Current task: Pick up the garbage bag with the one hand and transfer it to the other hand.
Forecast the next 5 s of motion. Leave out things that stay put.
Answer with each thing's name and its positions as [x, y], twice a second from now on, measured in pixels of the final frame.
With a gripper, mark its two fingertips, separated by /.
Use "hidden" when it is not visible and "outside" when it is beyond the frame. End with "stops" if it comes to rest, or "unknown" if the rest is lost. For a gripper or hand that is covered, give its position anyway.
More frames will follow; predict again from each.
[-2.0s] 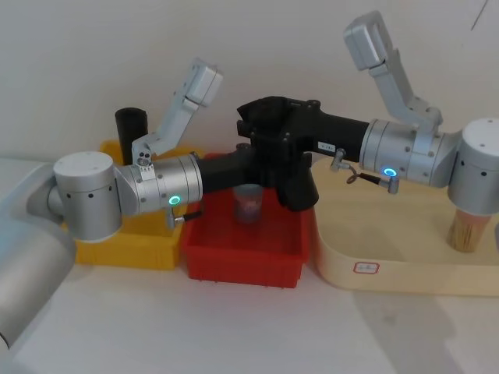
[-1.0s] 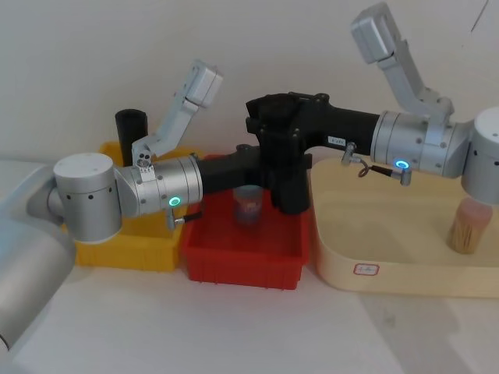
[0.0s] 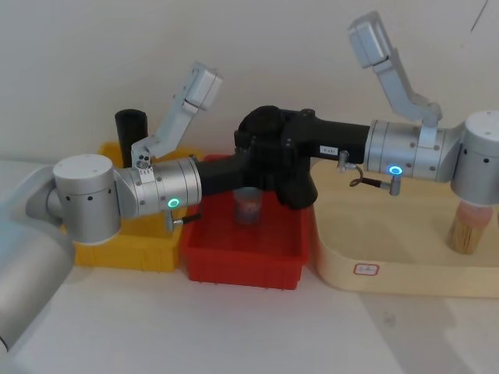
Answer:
right gripper: [252, 146]/[237, 138] [260, 148]/[250, 140] [263, 147]/[254, 137] [265, 145]/[258, 134] [267, 144]/[260, 132] [267, 142]/[259, 130] [264, 135]/[254, 124] [262, 134]/[251, 125] [264, 142]/[257, 133] [268, 142]/[263, 132] [270, 142]/[265, 131]

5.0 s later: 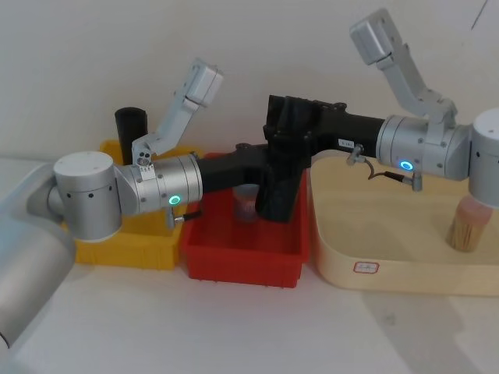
black garbage bag roll: [285, 157] [285, 157] [288, 156] [291, 154] [310, 147] [341, 146] [356, 143] [360, 136] [362, 156] [393, 211] [408, 228]
left gripper: [309, 160]/[298, 142] [309, 160]/[298, 142] [311, 157]/[300, 140] [313, 155]/[302, 137] [333, 148]/[322, 131] [364, 150]/[353, 132] [372, 150]/[361, 133] [369, 146]/[359, 129] [366, 145]/[356, 124] [361, 146]/[348, 116] [360, 146]/[345, 113]
right gripper: [270, 142]/[265, 131] [270, 143]/[266, 132] [270, 140]/[266, 130] [270, 138]/[265, 128] [280, 132]/[275, 122] [309, 131]/[306, 120] [335, 135]/[337, 122] [347, 137]/[360, 119] [352, 134]/[383, 112] [357, 132]/[400, 108] [356, 131]/[400, 107]

